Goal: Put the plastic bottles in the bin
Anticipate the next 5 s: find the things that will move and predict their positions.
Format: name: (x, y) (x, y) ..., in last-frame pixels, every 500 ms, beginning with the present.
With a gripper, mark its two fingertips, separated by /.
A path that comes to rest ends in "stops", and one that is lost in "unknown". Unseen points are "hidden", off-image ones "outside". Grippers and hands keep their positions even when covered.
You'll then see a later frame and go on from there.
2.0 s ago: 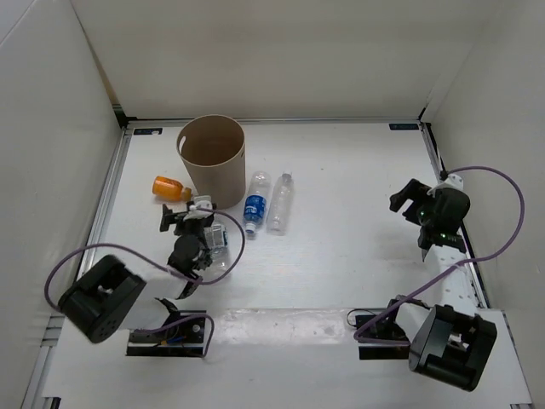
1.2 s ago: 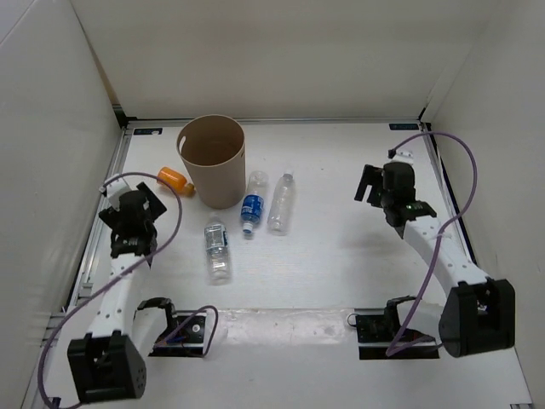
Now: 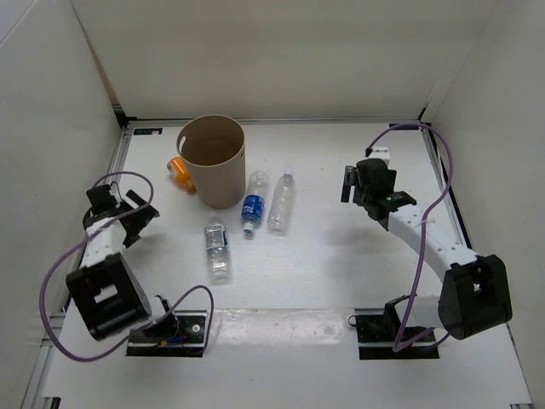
orange bottle: (181, 174) (180, 174) (180, 174) (181, 174) (182, 174) (182, 174) (181, 175) (180, 175) (170, 178) (151, 164) (176, 134)
robot's left gripper: (140, 235)/(157, 215) (106, 209)/(126, 184) (120, 232)/(137, 207) (121, 203)/(135, 176) (146, 191)/(162, 170) (156, 185)/(174, 167) (163, 178)/(182, 162) (169, 178)/(189, 164) (170, 185)/(184, 175) (138, 167)/(154, 152) (159, 124)/(179, 111)

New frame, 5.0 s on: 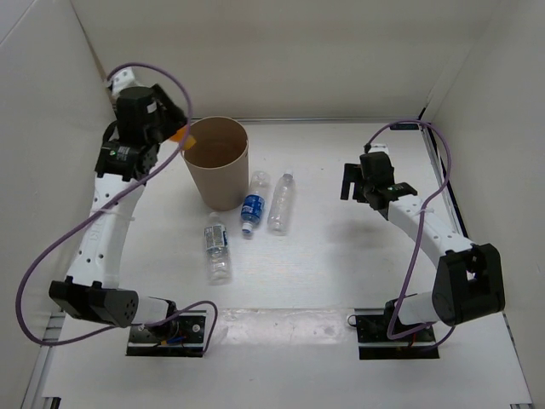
orange bottle: (176, 133) (213, 143) hidden hidden hidden hidden hidden hidden hidden hidden hidden
clear unlabeled bottle: (280, 203) (280, 203) (280, 203) (280, 203) (280, 203) (280, 203) (280, 202) (279, 200) (286, 188) (275, 152) (267, 147)
robot's left gripper: (159, 124)/(179, 111) (199, 132)/(220, 126) (196, 142)/(224, 135) (161, 149)/(193, 139) (136, 206)/(170, 195) (143, 203)/(176, 193) (145, 203)/(178, 194) stops
robot's right gripper: (347, 191)/(373, 193) (346, 191)/(373, 193) (346, 191)/(373, 193) (345, 191)/(372, 193) (317, 195)/(343, 193) (265, 194)/(289, 194) (267, 204)/(288, 207) (267, 212)/(281, 215) (283, 197)/(297, 200) (275, 163)/(289, 164) (270, 164)/(286, 164)

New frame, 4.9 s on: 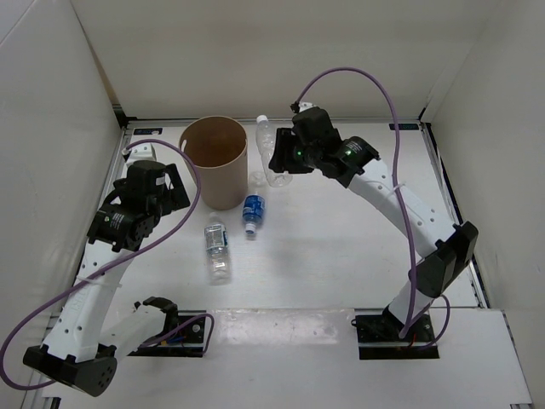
clear unlabeled bottle: (272, 153) (231, 107) (209, 115) (210, 142) (227, 154) (224, 152) stops
clear bottle with white and dark label: (217, 248) (217, 248) (217, 248) (217, 248) (217, 247) (217, 246) (218, 245) (219, 233) (173, 167) (194, 116) (211, 132)
robot's left gripper: (147, 203)/(180, 194) (147, 204)/(179, 194) (146, 204)/(179, 194) (145, 204)/(178, 194) (152, 205)/(184, 196) (192, 237)/(221, 233) (202, 246)/(230, 244) (207, 247)/(229, 246) (168, 187)/(196, 183) (179, 111)/(207, 107) (192, 126)/(221, 124)
robot's right gripper: (270, 165)/(286, 165) (236, 126)/(252, 122) (211, 135)/(225, 129) (205, 138)/(230, 126) (330, 132)/(363, 130) (379, 206)/(406, 216) (393, 210)/(414, 226) (380, 207)/(403, 220) (378, 207)/(401, 219) (370, 205)/(395, 215) (361, 202)/(388, 209)

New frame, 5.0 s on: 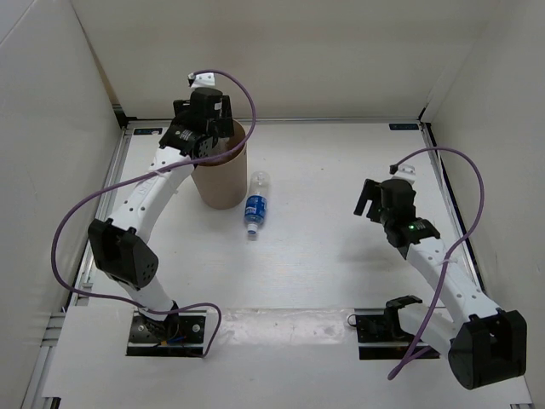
clear bottle with white and dark label: (211, 132) (208, 153) stops
blue-label bottle: (256, 203) (258, 203) (256, 203) (258, 203) (256, 203) (259, 204) (265, 205) (277, 201) (268, 133) (229, 123) (225, 142)
robot's left gripper: (191, 127)/(221, 124) (157, 143)/(192, 135) (133, 211)/(169, 203) (133, 216)/(169, 209) (136, 215)/(170, 207) (140, 213)/(174, 206) stops
robot's right gripper: (361, 202)/(388, 209) (364, 203)/(391, 210) (327, 198)/(354, 203) (260, 194)/(282, 199) (254, 179)/(275, 186) (252, 193)/(272, 199) (254, 197)/(267, 202) (274, 190)/(287, 197) (259, 110)/(275, 110) (217, 120)/(234, 115) (218, 126)/(247, 116)

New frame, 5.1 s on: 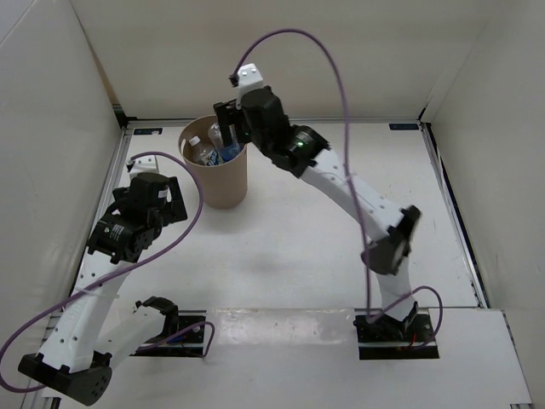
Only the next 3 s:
robot's left gripper: (141, 213)/(175, 206) (143, 214)/(177, 207) (147, 213)/(181, 207) (148, 214)/(181, 207) (151, 213)/(184, 207) (150, 212)/(183, 205) (150, 205)/(176, 200)
robot's right gripper: (225, 124)/(254, 113) (360, 192)/(391, 194) (369, 212)/(402, 214) (385, 223)/(418, 223) (391, 228)/(425, 226) (394, 227)/(427, 227) (398, 226)/(431, 228)

